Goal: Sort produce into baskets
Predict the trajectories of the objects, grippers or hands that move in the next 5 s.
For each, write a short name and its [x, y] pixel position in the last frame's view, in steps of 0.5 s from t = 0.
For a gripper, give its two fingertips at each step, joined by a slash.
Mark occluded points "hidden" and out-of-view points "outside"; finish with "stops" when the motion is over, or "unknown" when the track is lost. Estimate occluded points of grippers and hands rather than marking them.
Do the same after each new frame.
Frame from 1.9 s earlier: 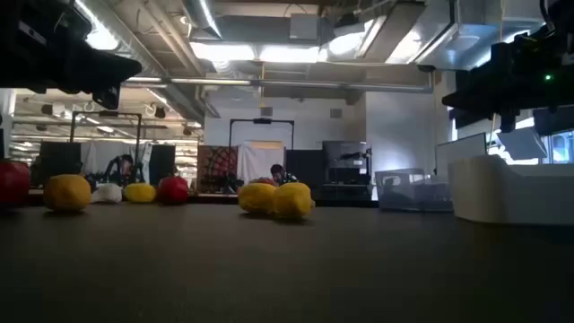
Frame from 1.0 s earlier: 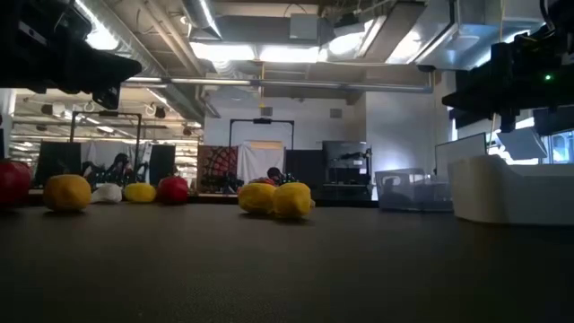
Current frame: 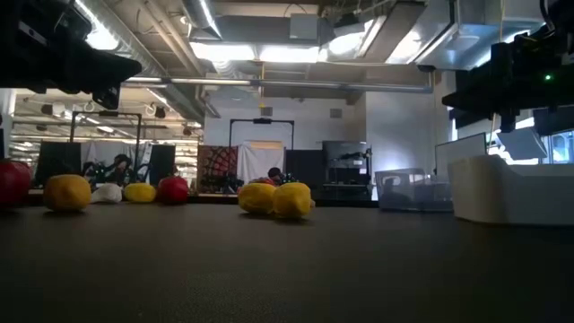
left gripper: [141, 66]/[139, 70] [147, 59]/[145, 64] [153, 53]/[151, 58] [168, 56]/[166, 60] [187, 59]/[186, 63] [214, 59]/[212, 63] [238, 64]/[236, 69] [254, 80]/[247, 89] [261, 116]/[255, 124] [260, 156]/[257, 158] [251, 190]/[254, 187]
right gripper: [442, 99]/[444, 102] [443, 92]/[445, 96] [444, 85]/[446, 89] [441, 84]/[443, 88] [437, 84]/[439, 88] [436, 84]/[438, 88] [435, 86]/[437, 89] [433, 92]/[435, 96] stops

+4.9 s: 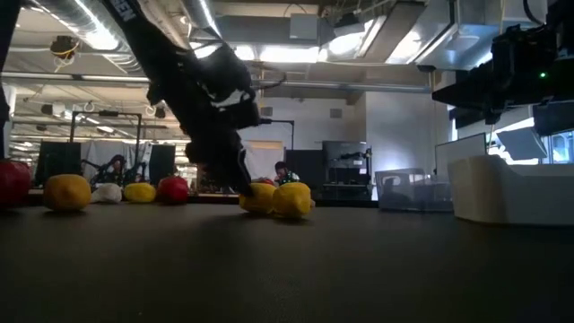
yellow lemon: [259, 198] [262, 173] [265, 148] [267, 123] [287, 63] [303, 15] stops
left gripper: [250, 195]/[254, 192] [253, 171]/[257, 169] [257, 148]/[259, 145] [260, 125]/[262, 122] [284, 60]/[282, 68] [303, 9]/[298, 25] [303, 8]/[298, 23] [304, 7]/[298, 23] [304, 6]/[298, 22] [303, 6]/[297, 22] [301, 14]/[297, 36]
right gripper: [431, 94]/[433, 98] [432, 84]/[432, 92] [433, 73]/[430, 87] [434, 63]/[429, 82] [418, 41]/[412, 64] [393, 20]/[386, 45] [337, 1]/[330, 24] [316, 0]/[313, 18] [313, 0]/[310, 21] [311, 1]/[308, 19] [307, 0]/[306, 18]

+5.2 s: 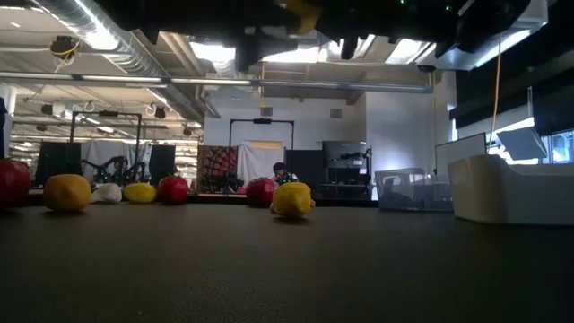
yellow lemon: [300, 13] [340, 60] [380, 107] [402, 143] [408, 173] [407, 187] [404, 195] stops
left gripper: [300, 20]/[297, 46] [293, 46]/[288, 69] [287, 73]/[278, 93] [285, 78]/[276, 98] stops
right gripper: [305, 0]/[305, 19] [338, 53]/[344, 61] [370, 106]/[382, 104] [390, 142]/[405, 138] [395, 174]/[412, 168] [395, 184]/[413, 177] [392, 182]/[411, 175] [381, 165]/[394, 162] [353, 135]/[362, 141] [335, 132]/[340, 139] [317, 132]/[320, 141]

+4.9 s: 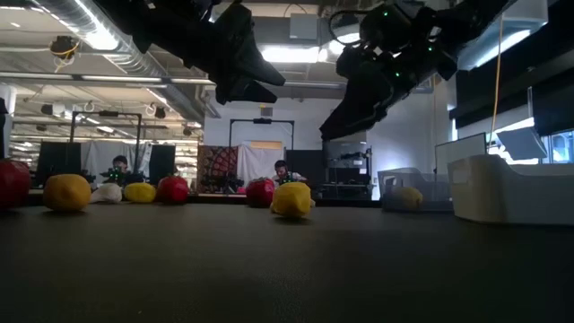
yellow lemon: [291, 200] [291, 200] [291, 200] [291, 200] [291, 200] [292, 199] [297, 198] [317, 193] [340, 198] stops
right gripper: [320, 129]/[323, 138] [305, 146]/[308, 153] [289, 162]/[293, 168] [283, 176]/[288, 180] [282, 181]/[288, 185] [283, 182]/[289, 185] [288, 181]/[294, 184] [308, 177]/[316, 180] [330, 186]/[338, 186] [329, 177]/[341, 177] [332, 171]/[356, 176]

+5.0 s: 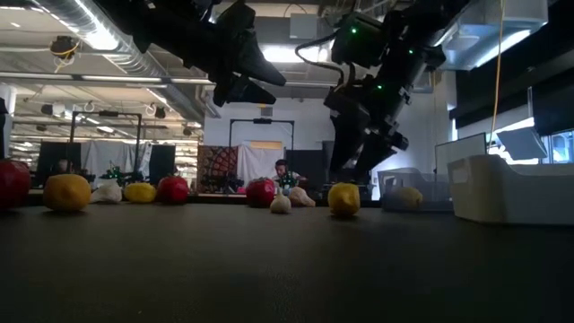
yellow lemon: [343, 199] [345, 199] [345, 199] [342, 199] [345, 188] [351, 169] [376, 139] [410, 146] [429, 164] [427, 179] [426, 186]
right gripper: [332, 171]/[356, 176] [339, 201]/[361, 202] [337, 209]/[360, 206] [335, 210]/[354, 205] [340, 200]/[355, 194] [349, 181]/[361, 175] [373, 151]/[385, 144] [408, 156]/[417, 149] [427, 175]/[435, 169] [427, 184]/[433, 178] [428, 183]/[436, 180]

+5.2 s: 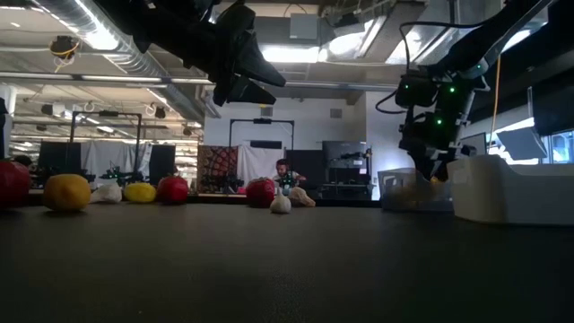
small garlic bulb: [281, 204] [281, 204] [281, 204] [281, 204] [281, 204] [281, 204] [281, 204] [281, 204] [281, 202] [286, 177] [297, 107]
left gripper: [285, 83]/[275, 101] [284, 84]/[275, 100] [280, 91]/[273, 103] [279, 130]/[272, 139] [279, 169]/[272, 175] [281, 188]/[273, 190] [281, 189]/[272, 191] [288, 200]/[278, 199] [288, 203]/[280, 200] [293, 176]/[286, 175] [306, 101]/[300, 105]
right gripper: [428, 182]/[437, 181] [413, 168]/[431, 169] [388, 104]/[394, 119] [382, 94]/[380, 115] [376, 83]/[367, 110] [375, 85]/[366, 111] [374, 85]/[365, 111] [372, 86]/[364, 112] [372, 88]/[364, 113] [367, 89]/[362, 111] [353, 79]/[352, 98]

